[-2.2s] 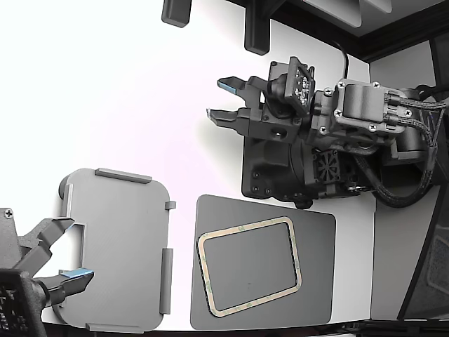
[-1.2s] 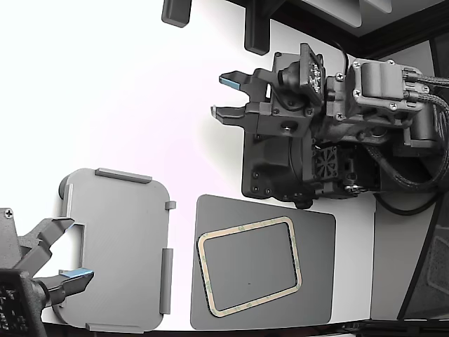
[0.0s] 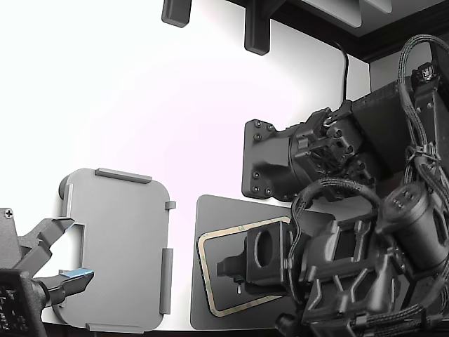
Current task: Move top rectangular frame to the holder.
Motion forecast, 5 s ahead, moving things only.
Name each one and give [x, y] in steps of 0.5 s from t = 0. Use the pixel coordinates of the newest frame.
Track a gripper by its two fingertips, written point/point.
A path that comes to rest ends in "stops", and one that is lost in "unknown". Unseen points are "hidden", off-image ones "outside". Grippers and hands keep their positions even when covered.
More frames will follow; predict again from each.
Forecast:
tan rectangular frame: [250, 265] [250, 265] [250, 265] [250, 265] [250, 265] [251, 266] [252, 267] [250, 276] [228, 309] [197, 299] [173, 283]
right gripper: [217, 269]/[237, 282] [212, 281]/[232, 290] [206, 294]/[228, 297] [205, 298]/[223, 299] [206, 295]/[218, 296] [206, 293]/[215, 294] [206, 291]/[213, 292] [203, 289]/[209, 290] [192, 281]/[196, 285] [178, 234]/[180, 240] [162, 210]/[163, 215]

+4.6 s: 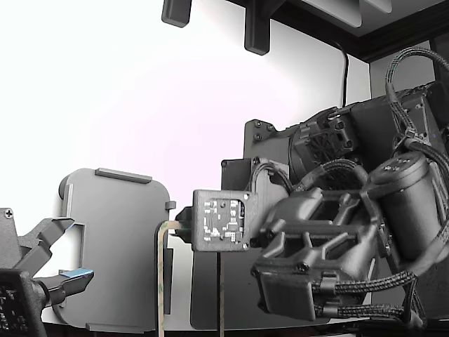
tan rectangular frame: [191, 294] [169, 280] [147, 265] [126, 251] [124, 254] [125, 254] [123, 252] [122, 252] [122, 252] [119, 252] [116, 252]
right gripper: [175, 223]/[176, 229] [159, 206]/[160, 212] [142, 190]/[144, 194] [126, 173]/[128, 177] [122, 176]/[124, 180] [121, 177]/[123, 181] [120, 177]/[122, 181] [118, 177]/[121, 182] [118, 178]/[120, 182] [110, 181]/[123, 183] [99, 179]/[127, 178]

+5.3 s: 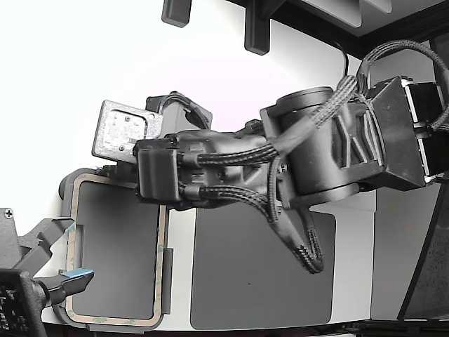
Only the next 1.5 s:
right gripper: [97, 170]/[126, 172] [163, 58]/[147, 92] [186, 71]/[173, 103] [209, 84]/[200, 115]

